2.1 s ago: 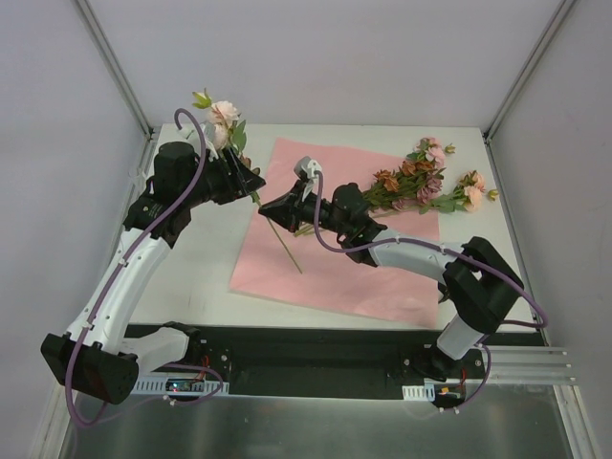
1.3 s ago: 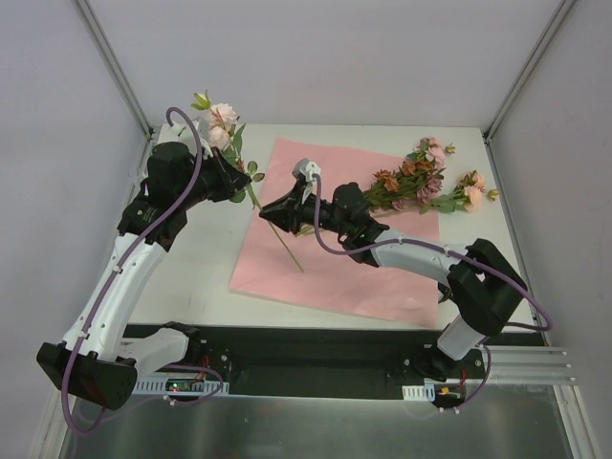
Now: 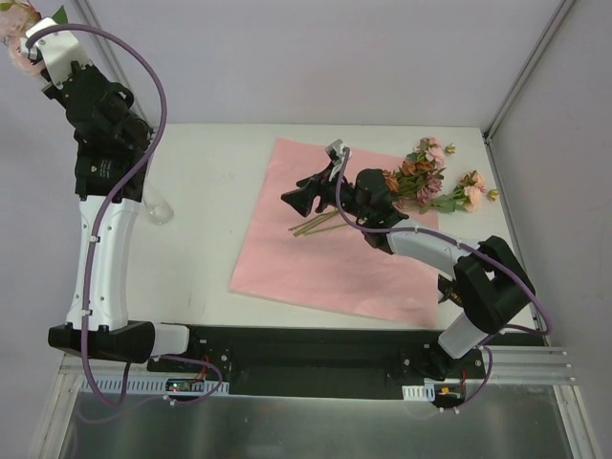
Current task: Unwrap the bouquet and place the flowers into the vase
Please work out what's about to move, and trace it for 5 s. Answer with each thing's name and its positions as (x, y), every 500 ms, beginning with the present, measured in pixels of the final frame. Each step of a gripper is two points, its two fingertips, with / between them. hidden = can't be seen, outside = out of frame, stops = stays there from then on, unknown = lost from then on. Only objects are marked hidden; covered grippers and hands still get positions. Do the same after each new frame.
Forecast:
pale pink flower stem: (69, 94) (69, 90) (69, 86) (73, 91) (77, 95) (82, 105) (86, 114) (91, 120) (94, 125) (97, 128) (98, 129)
robot's left gripper: (63, 79)/(64, 78) (70, 85)/(71, 84) (76, 92)/(77, 91) (82, 98)/(83, 98) (85, 105)/(86, 105) (82, 120)/(83, 119) (95, 127)/(96, 127) (100, 133)/(101, 133) (105, 140)/(106, 139) (103, 146)/(110, 140) (94, 164)/(123, 140)

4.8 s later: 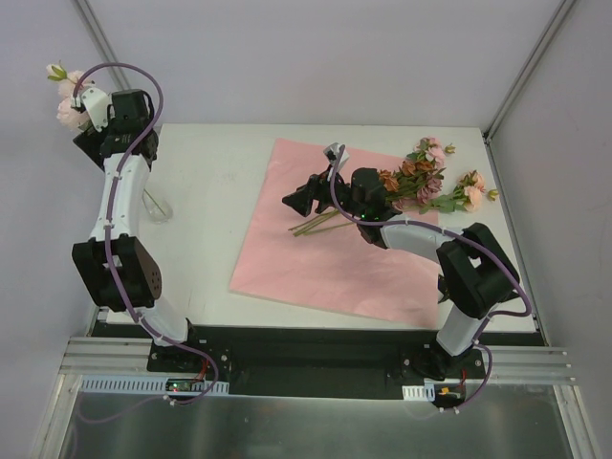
peach flower stem: (424, 204) (424, 204) (424, 204) (424, 204) (424, 204) (424, 204) (424, 204) (422, 202) (428, 205) (432, 187) (377, 152)
robot's left gripper: (95, 161)/(122, 139) (102, 171)/(131, 141) (221, 166)/(252, 161) (292, 201)/(312, 204) (297, 203)/(317, 208) (298, 204)/(317, 209) (298, 206)/(317, 210) (299, 208)/(318, 212) stops
robot's right gripper: (283, 199)/(297, 190) (283, 199)/(297, 191) (300, 190)/(319, 191) (375, 205)/(385, 216) (396, 209)/(403, 219) (389, 215)/(394, 223) (389, 209)/(394, 216) (388, 209)/(391, 214) (397, 217)/(397, 217) (416, 208)/(416, 208) (373, 179)/(373, 179)

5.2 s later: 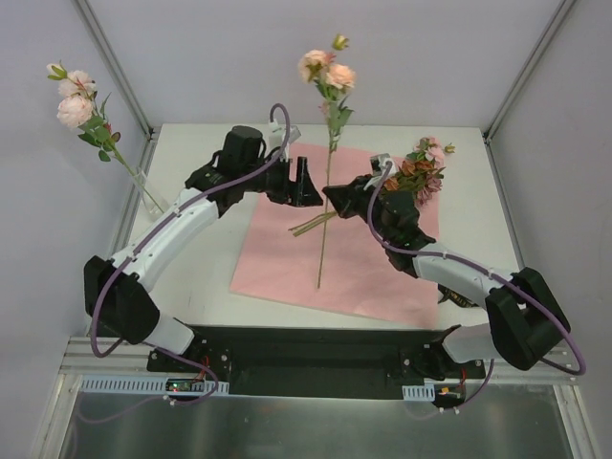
peach flower stem: (330, 139) (283, 139) (275, 141) (267, 149) (183, 99) (83, 69) (58, 59) (59, 61) (65, 72) (74, 90) (82, 100)
robot's left gripper: (304, 196)/(322, 200) (275, 184)/(293, 186) (281, 183)/(292, 183) (285, 179)/(286, 179) (184, 116)/(185, 116) (78, 81)/(80, 80) (70, 71)/(71, 70) (72, 77)/(73, 77) (86, 92)/(87, 91) (96, 124)/(97, 123) (106, 136)/(107, 135)
robot's right gripper: (324, 188)/(324, 188) (289, 201)/(289, 201) (284, 207)/(284, 206) (282, 209)/(286, 204) (292, 203)/(313, 189) (299, 200)/(321, 188) stops

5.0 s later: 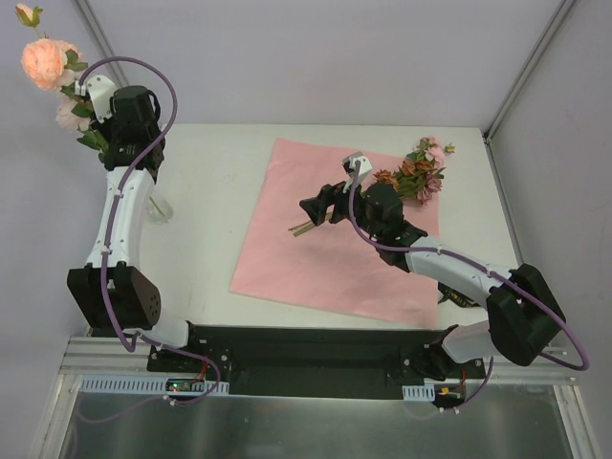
robot's left gripper: (106, 137)/(107, 136) (96, 152)/(126, 132) (119, 158)/(153, 136) (257, 184)/(283, 183) (278, 196)/(301, 198) (280, 197)/(303, 199) stops
robot's right gripper: (301, 202)/(322, 192) (300, 201)/(321, 190) (299, 200)/(320, 190) (323, 186)/(345, 191) (347, 205)/(355, 211) (334, 203)/(342, 208) (337, 206)/(343, 211) (338, 205)/(341, 207) stops

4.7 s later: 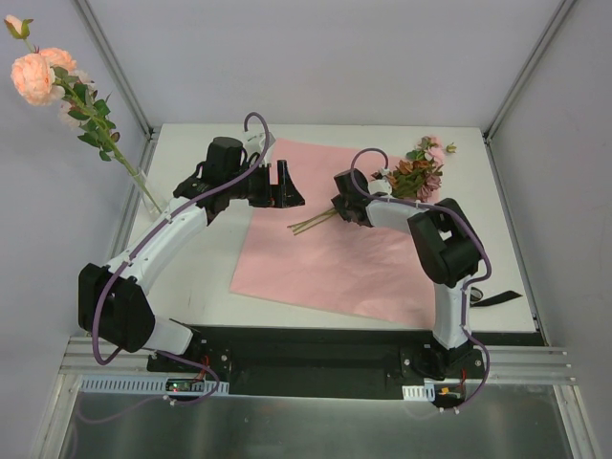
pink rose stem: (390, 182) (390, 182) (380, 174) (368, 167) (368, 166) (368, 166) (368, 166) (368, 166) (366, 166) (362, 157) (331, 134)
robot's left gripper: (283, 199)/(304, 200) (283, 201)/(305, 201) (280, 199)/(302, 199) (277, 198)/(299, 197) (278, 198)/(299, 196) (279, 197)/(299, 196) (279, 198)/(299, 197) (279, 200)/(300, 198) (279, 201)/(300, 198) (276, 196)/(298, 193) (265, 190)/(287, 189)
robot's right gripper: (337, 202)/(340, 207) (339, 205)/(340, 206) (345, 201)/(345, 201) (344, 189)/(344, 189) (327, 172)/(350, 187) (336, 184)/(350, 194) (335, 187)/(347, 195) (336, 189)/(344, 195) (337, 189)/(339, 192) (343, 192)/(343, 192) (310, 172)/(310, 173)

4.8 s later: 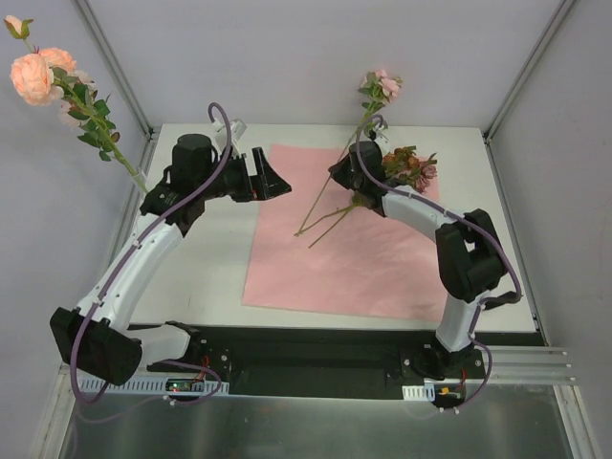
pink rose stem: (356, 137) (280, 130) (252, 120) (241, 124) (227, 126) (212, 126) (140, 109) (82, 81) (95, 66) (86, 63) (91, 67)
robot's left gripper: (268, 188)/(291, 186) (254, 194)/(279, 190) (239, 175)/(266, 170) (240, 155)/(259, 150) (249, 152)/(258, 150) (248, 151)/(249, 151) (172, 144)/(174, 144) (95, 84)/(97, 83) (103, 56)/(105, 56) (87, 45)/(89, 45) (91, 55)/(93, 54)
robot's right gripper: (331, 170)/(331, 170) (281, 194)/(281, 194) (265, 198)/(265, 198) (262, 204)/(262, 204) (260, 211)/(260, 211) (259, 212)/(261, 209) (268, 198)/(284, 187) (278, 189)/(294, 181) stops

